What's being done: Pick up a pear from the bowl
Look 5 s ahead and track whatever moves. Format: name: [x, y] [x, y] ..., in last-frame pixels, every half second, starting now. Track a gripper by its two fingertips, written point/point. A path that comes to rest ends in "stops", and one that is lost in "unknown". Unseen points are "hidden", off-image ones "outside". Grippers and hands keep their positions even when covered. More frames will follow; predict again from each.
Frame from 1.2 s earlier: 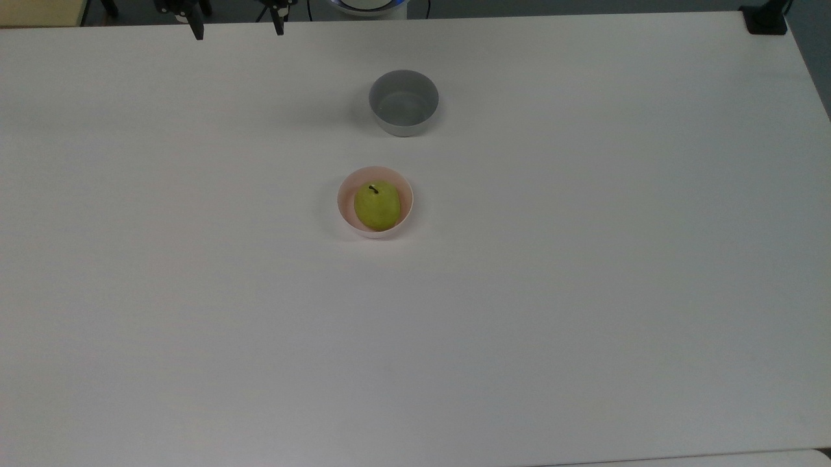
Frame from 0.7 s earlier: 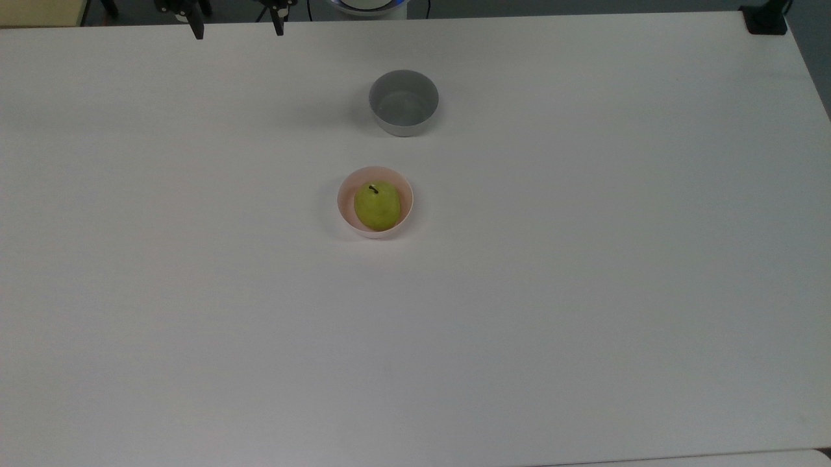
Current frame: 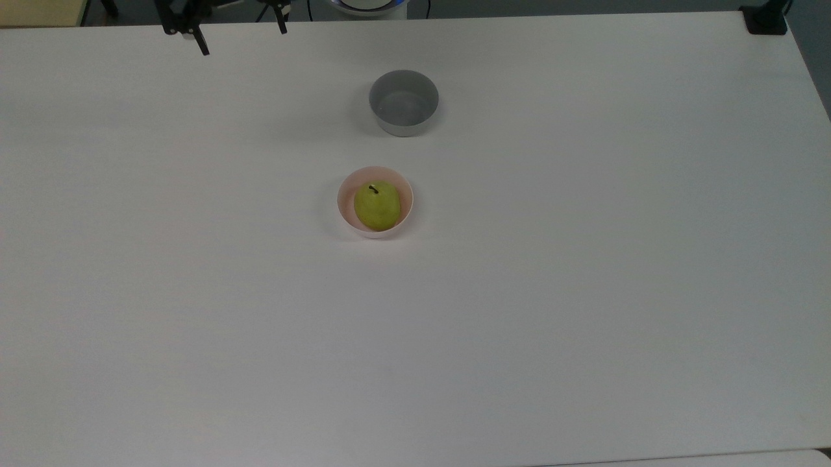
green pear: [378, 206] [378, 206] [378, 206] [378, 206] [378, 206] [378, 206] [379, 200] [361, 145] [323, 97] [251, 73] [194, 92]
gripper: [207, 50]/[281, 33] [252, 108]/[323, 90] [321, 165]/[387, 153] [338, 198]/[400, 186] [350, 213]/[410, 200] [367, 217]/[400, 209] [367, 213]/[400, 206] [345, 153]/[382, 147] [311, 96]/[351, 90] [224, 62]/[261, 51] [171, 90]/[205, 83]

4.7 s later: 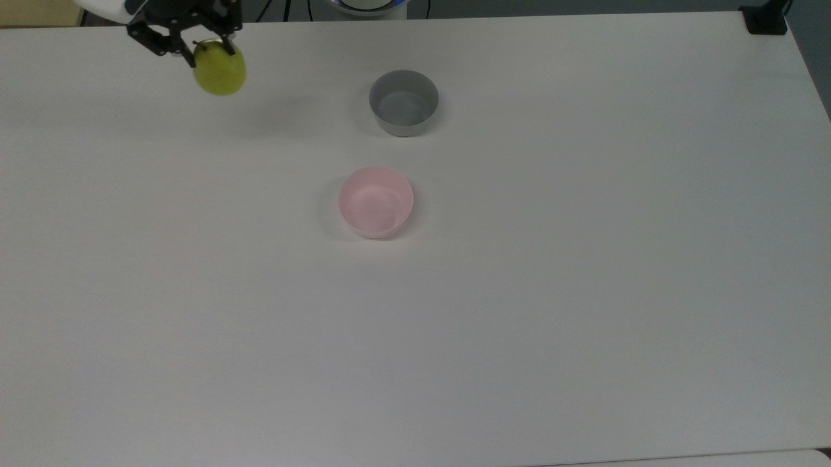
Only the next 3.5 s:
green pear: [219, 67] [184, 105] [181, 140] stops
gripper: [199, 68]/[234, 58] [165, 105]/[199, 100] [165, 140]/[197, 137] [162, 143]/[194, 140] [141, 131]/[198, 126] [139, 81]/[204, 79] [205, 39]/[274, 44] [242, 23]/[317, 27]

